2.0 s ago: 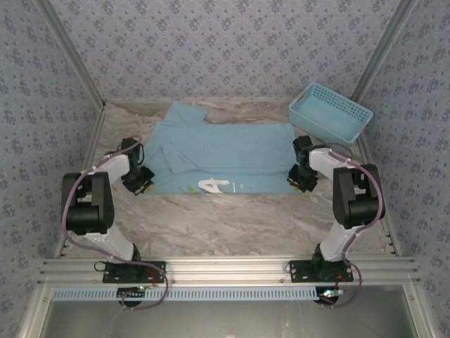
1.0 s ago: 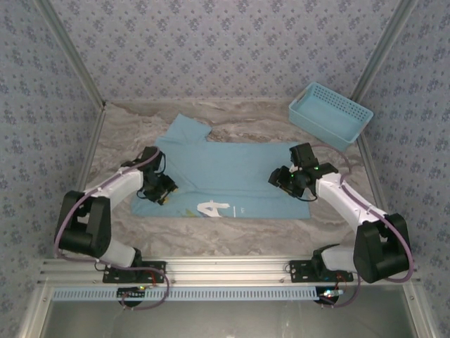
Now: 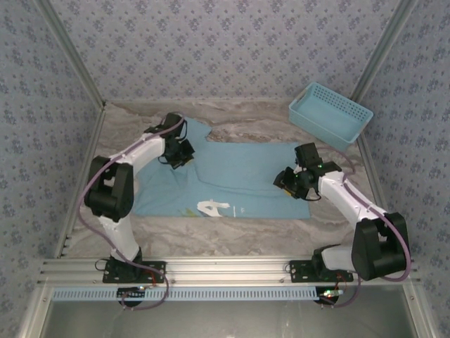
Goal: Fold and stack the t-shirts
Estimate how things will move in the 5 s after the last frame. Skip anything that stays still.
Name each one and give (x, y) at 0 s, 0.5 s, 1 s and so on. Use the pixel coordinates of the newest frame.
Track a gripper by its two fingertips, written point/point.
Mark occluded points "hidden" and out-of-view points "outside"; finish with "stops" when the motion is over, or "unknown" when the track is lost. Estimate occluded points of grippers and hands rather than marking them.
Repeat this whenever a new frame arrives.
light blue t-shirt: (219, 176) (221, 175) (221, 175) (221, 175) (221, 174) (220, 172) (220, 172) (219, 174) (219, 175) (217, 181) (215, 187)
robot's left gripper: (190, 161)/(190, 161) (197, 164)/(204, 162) (197, 172)/(199, 172) (231, 186)/(231, 186) (241, 188)/(241, 188) (184, 187)/(188, 184) (149, 204)/(151, 202) (140, 207)/(143, 203) (159, 187)/(162, 183) (158, 200)/(161, 197) (150, 188)/(156, 183)
robot's right gripper: (277, 185)/(285, 191) (277, 187)/(286, 194) (276, 194)/(280, 197) (275, 192)/(277, 194) (279, 180)/(282, 182) (289, 184)/(297, 190) (299, 204)/(307, 211) (307, 208)/(315, 214) (280, 192)/(289, 196) (278, 203)/(287, 207) (278, 192)/(288, 197)

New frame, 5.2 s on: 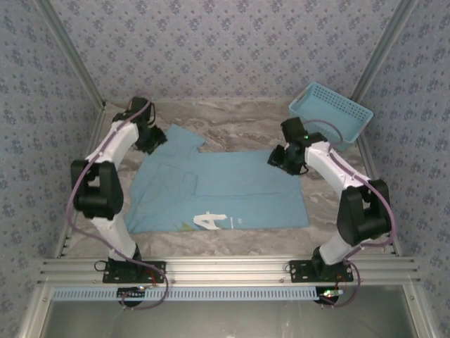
light blue t-shirt: (214, 188) (214, 188) (214, 188) (214, 188) (214, 188) (214, 188) (214, 188) (214, 189) (215, 189) (216, 197) (216, 202)
robot's left gripper: (156, 150)/(162, 144) (163, 124)/(170, 119) (168, 124)/(175, 119) (172, 127)/(174, 126) (174, 127)/(174, 127) (173, 114)/(173, 114) (176, 121)/(176, 121) (177, 129)/(177, 129) (169, 136)/(169, 136) (152, 161)/(152, 161) (144, 185)/(144, 185)
robot's right gripper: (272, 164)/(283, 170) (272, 145)/(283, 151) (275, 149)/(286, 156) (275, 150)/(286, 156) (283, 149)/(293, 155) (288, 145)/(298, 149) (288, 147)/(296, 150) (292, 148)/(292, 148) (292, 144)/(292, 144) (298, 161)/(298, 161) (302, 182)/(303, 182)

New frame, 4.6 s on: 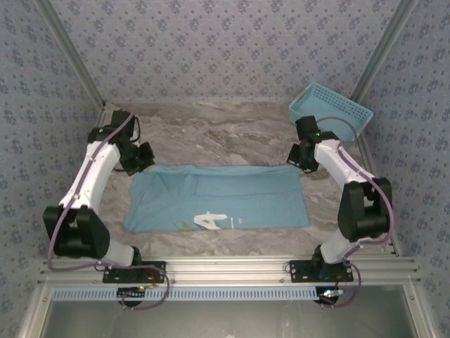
robot's left gripper: (150, 166)/(150, 166) (145, 190)/(145, 190) (144, 208)/(144, 208) (146, 215)/(146, 215) (144, 221)/(144, 221) (143, 226)/(146, 224) (132, 196)/(138, 188) (140, 183)/(145, 177) (140, 180)/(140, 180) (135, 185)/(135, 185) (138, 174)/(143, 170)
robot's right gripper: (299, 164)/(299, 164) (303, 184)/(303, 184) (306, 188)/(306, 188) (306, 188)/(307, 188) (306, 190)/(306, 191) (306, 193)/(311, 195) (297, 183)/(302, 185) (290, 182)/(296, 185) (290, 182)/(295, 184) (294, 180)/(297, 182) (295, 169)/(300, 172)

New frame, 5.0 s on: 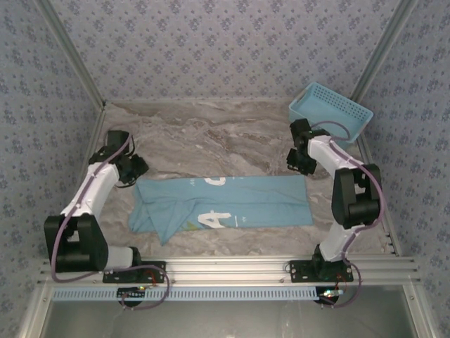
light blue t-shirt: (218, 204) (218, 204) (220, 180) stops
robot's left gripper: (138, 174)/(143, 170) (164, 185)/(166, 183) (165, 159)/(170, 156) (178, 167)/(184, 165) (183, 178)/(189, 176) (187, 180)/(187, 180) (192, 184)/(192, 184) (199, 191)/(199, 191) (201, 198)/(209, 193) (158, 184)/(164, 179) (157, 185)/(160, 183)
robot's right gripper: (295, 170)/(300, 172) (281, 180)/(286, 182) (280, 157)/(287, 160) (254, 147)/(267, 152) (251, 152)/(263, 157) (251, 151)/(262, 157) (251, 156)/(262, 161) (252, 161)/(263, 166) (253, 166)/(264, 171) (247, 168)/(258, 172) (245, 168)/(257, 173)

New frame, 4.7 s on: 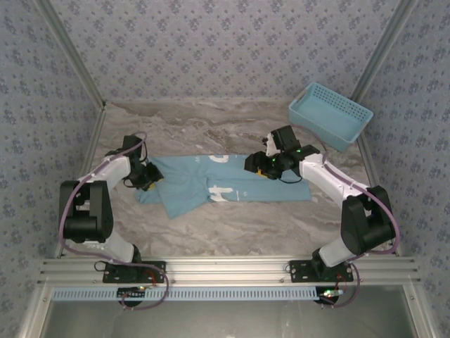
light blue t-shirt: (219, 180) (219, 180) (219, 180) (220, 179) (221, 179) (224, 178) (229, 174) (235, 170) (244, 169) (248, 170) (248, 170)
robot's left gripper: (154, 185)/(160, 180) (158, 184)/(159, 184) (155, 184)/(155, 184) (154, 169)/(154, 169) (153, 162)/(153, 162) (142, 167)/(150, 163) (173, 200)/(177, 195) (169, 171)/(172, 168) (207, 125)/(210, 122) (210, 127)/(216, 121) (218, 221)/(227, 217)
robot's right gripper: (245, 168)/(257, 173) (245, 168)/(257, 173) (245, 168)/(257, 173) (246, 168)/(257, 173) (246, 167)/(257, 171) (271, 163)/(280, 168) (284, 163)/(292, 166) (292, 183)/(299, 186) (268, 216)/(277, 221) (269, 201)/(280, 209) (287, 200)/(298, 207)

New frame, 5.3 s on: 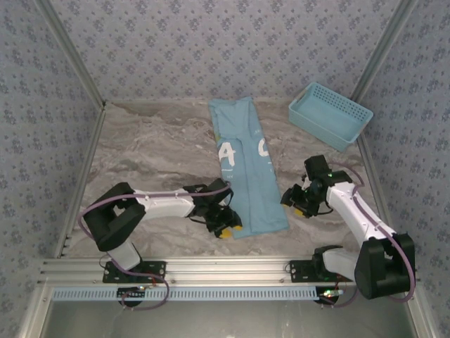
light blue t-shirt: (248, 170) (248, 169) (239, 170) (236, 170) (236, 170) (236, 168) (236, 155) (236, 148) stops
robot's left gripper: (230, 234)/(239, 229) (238, 233)/(238, 233) (211, 234)/(211, 234) (212, 235)/(212, 235) (211, 235)/(211, 235) (213, 231)/(213, 231) (216, 183)/(216, 183) (213, 153)/(220, 148) (205, 177)/(212, 170) (208, 177)/(216, 172) (215, 186)/(216, 185)
robot's right gripper: (284, 205)/(295, 212) (284, 206)/(295, 213) (274, 227)/(286, 232) (260, 229)/(270, 234) (263, 232)/(263, 232) (264, 228)/(265, 228) (263, 184)/(263, 184) (256, 151)/(262, 155) (265, 158)/(276, 165) (262, 168)/(272, 175) (257, 184)/(268, 191)

